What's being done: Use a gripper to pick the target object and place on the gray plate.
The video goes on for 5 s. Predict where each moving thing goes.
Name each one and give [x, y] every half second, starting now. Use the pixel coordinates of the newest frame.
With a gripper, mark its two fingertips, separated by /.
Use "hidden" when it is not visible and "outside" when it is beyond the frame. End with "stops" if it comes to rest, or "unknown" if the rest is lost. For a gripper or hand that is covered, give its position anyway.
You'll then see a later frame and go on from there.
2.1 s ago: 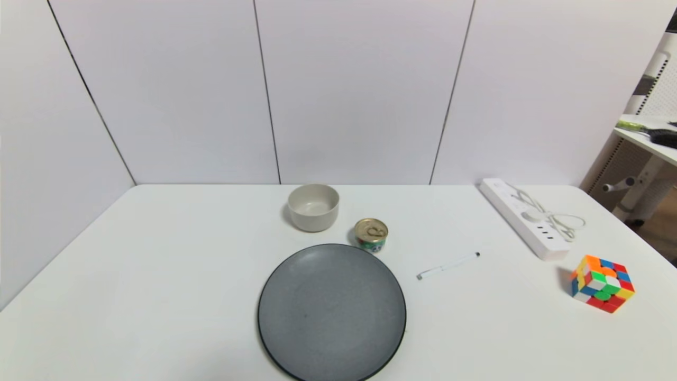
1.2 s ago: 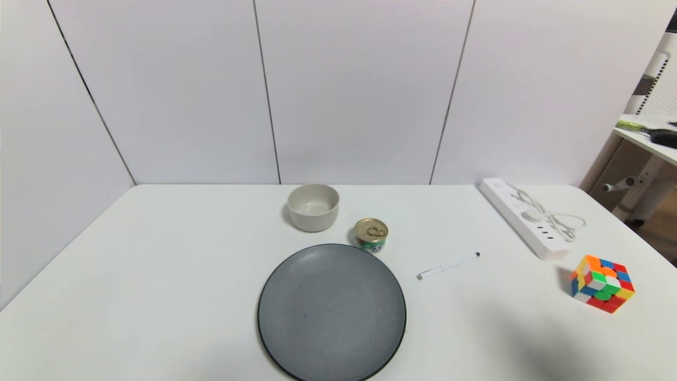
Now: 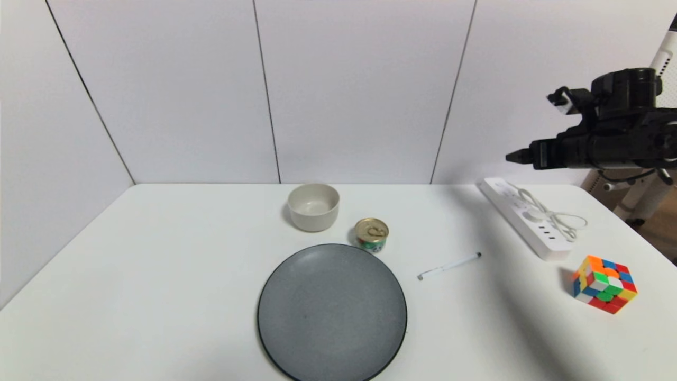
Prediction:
white power strip: [526, 218] [526, 218] [526, 218] [526, 218] [527, 219] [529, 221] [531, 222] [531, 211] [529, 176] [527, 141] [527, 120]
robot's right gripper: [521, 152]/[573, 146] [504, 175]/[550, 170] [508, 196]/[554, 192] [509, 203]/[555, 200] [509, 216]/[555, 212] [514, 216]/[547, 213] [520, 215]/[542, 213] [517, 194]/[538, 193] [523, 165]/[545, 165] [530, 134]/[552, 134] [538, 109]/[561, 109]

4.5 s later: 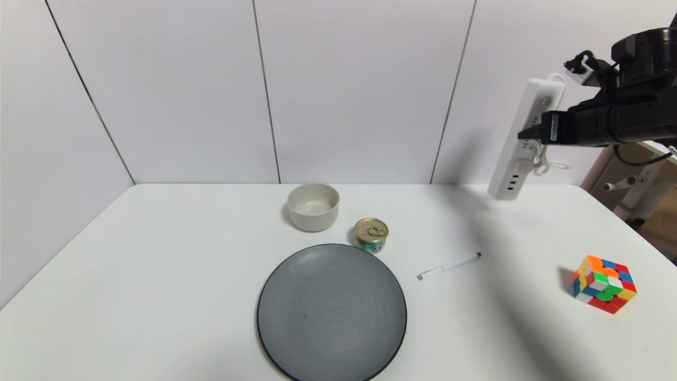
white power strip: [527, 139] [527, 118] [516, 108] [485, 116] [442, 153] [405, 218] [385, 254] [359, 257] [362, 303] [368, 317] [370, 320]
gray plate: [332, 312] [332, 312] [332, 312] [332, 312] [332, 312] [332, 312] [332, 312] [332, 312] [378, 327] [391, 331] [394, 332]
robot's right gripper: [531, 131]/[553, 131] [537, 108]/[560, 108] [522, 104]/[545, 104] [490, 108]/[510, 107] [445, 149]/[462, 143] [409, 221]/[425, 204] [394, 259]/[407, 237] [365, 260]/[379, 237] [356, 278]/[365, 257] [348, 280]/[348, 278] [351, 244]/[366, 223]

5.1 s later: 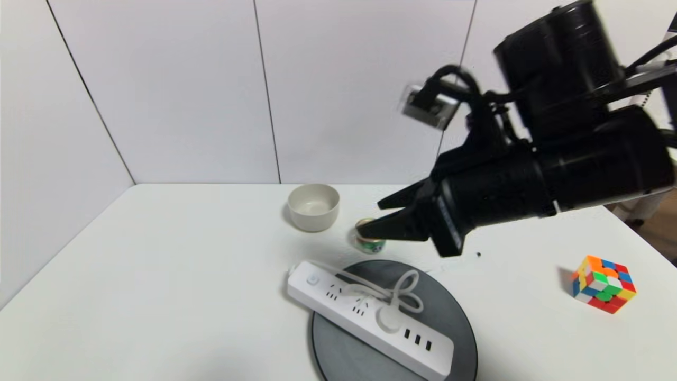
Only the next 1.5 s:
robot's right gripper: [368, 222]/[386, 198] [538, 162]/[542, 137] [676, 348]/outside outside

